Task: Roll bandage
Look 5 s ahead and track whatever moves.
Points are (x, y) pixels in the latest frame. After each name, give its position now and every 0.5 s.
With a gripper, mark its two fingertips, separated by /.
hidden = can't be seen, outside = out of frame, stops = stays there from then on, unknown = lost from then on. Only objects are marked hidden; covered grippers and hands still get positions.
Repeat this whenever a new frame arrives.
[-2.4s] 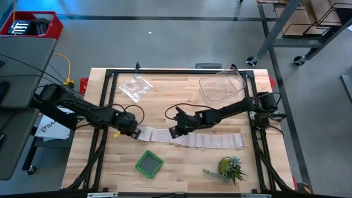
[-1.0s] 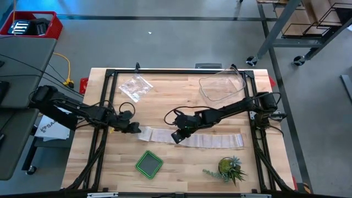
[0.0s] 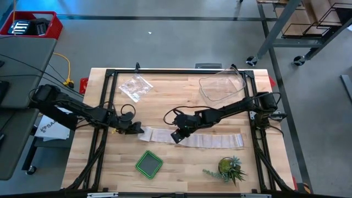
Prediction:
robot's left gripper: (139, 133)/(143, 133) (142, 133)/(143, 133) (145, 131)/(145, 131) (150, 132)/(150, 132) (154, 133)/(155, 133) (160, 131)/(162, 131) (140, 128)/(143, 129) (145, 129)/(147, 129) (145, 131)/(147, 131) (150, 132)/(152, 132) (154, 134)/(156, 134)

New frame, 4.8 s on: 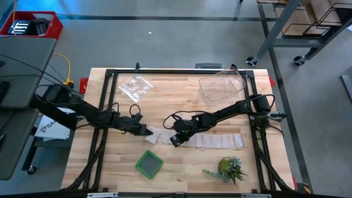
white bandage: (194, 139) (194, 139) (196, 139) (196, 139) (196, 139) (198, 139) (198, 140) (198, 140) (199, 140) (191, 138) (186, 137)
robot's left gripper: (152, 133)/(153, 134) (160, 136)/(161, 136) (169, 138)/(170, 138) (156, 132)/(157, 132) (145, 133)/(147, 133) (156, 133)/(157, 133) (156, 127)/(158, 127) (165, 135)/(166, 136) (162, 135)/(162, 135) (149, 135)/(149, 135) (149, 133)/(149, 133)
robot's right gripper: (175, 142)/(175, 142) (175, 142)/(175, 142) (174, 142)/(174, 142) (174, 142)/(174, 142) (175, 142)/(175, 142) (182, 137)/(182, 137) (204, 138)/(204, 138) (203, 139)/(203, 139) (202, 139)/(202, 139) (202, 140)/(202, 140) (198, 140)/(198, 140)

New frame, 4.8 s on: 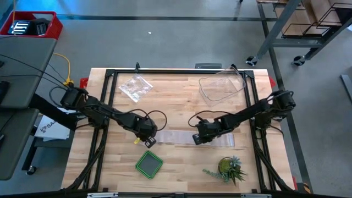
robot's left gripper: (147, 138)/(147, 138) (144, 128)/(144, 128) (129, 136)/(129, 136) (133, 137)/(133, 137) (139, 138)/(139, 138) (141, 137)/(141, 137) (139, 136)/(141, 137) (137, 139)/(141, 139) (138, 140)/(142, 139) (140, 140)/(145, 140) (142, 138)/(144, 138)
robot's right gripper: (199, 142)/(199, 142) (199, 140)/(199, 140) (198, 140)/(198, 140) (198, 140)/(198, 140) (197, 140)/(197, 140) (189, 139)/(189, 139) (179, 134)/(179, 134) (184, 138)/(184, 138) (183, 137)/(183, 137) (181, 136)/(181, 136) (179, 139)/(179, 139)

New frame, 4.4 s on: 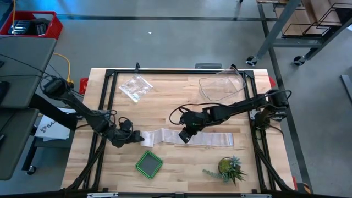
robot's left gripper: (140, 140)/(144, 140) (142, 139)/(145, 138) (142, 138)/(142, 138) (138, 137)/(138, 137) (138, 134)/(138, 134) (136, 130)/(136, 130) (143, 132)/(143, 132) (147, 133)/(147, 133) (151, 132)/(153, 133) (145, 122)/(149, 124) (138, 132)/(142, 132)

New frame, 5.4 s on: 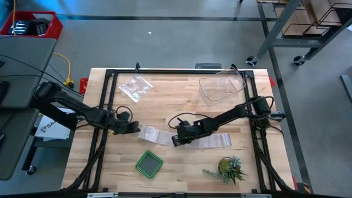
robot's left gripper: (136, 131)/(140, 131) (140, 133)/(143, 133) (141, 133)/(141, 133) (146, 133)/(146, 133) (154, 136)/(156, 136) (161, 136)/(165, 137) (143, 127)/(146, 128) (140, 136)/(143, 135) (144, 136)/(147, 136) (147, 138)/(150, 137) (149, 138)/(150, 138)

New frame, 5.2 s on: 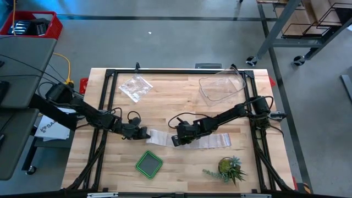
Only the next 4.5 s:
white bandage: (188, 140) (184, 141) (181, 141) (183, 141) (185, 141) stops
robot's left gripper: (150, 137)/(150, 137) (142, 139)/(142, 139) (140, 137)/(140, 137) (143, 137)/(143, 137) (149, 137)/(149, 137) (152, 134)/(152, 134) (158, 135)/(160, 135) (143, 120)/(147, 122) (144, 134)/(147, 134) (147, 136)/(150, 136)

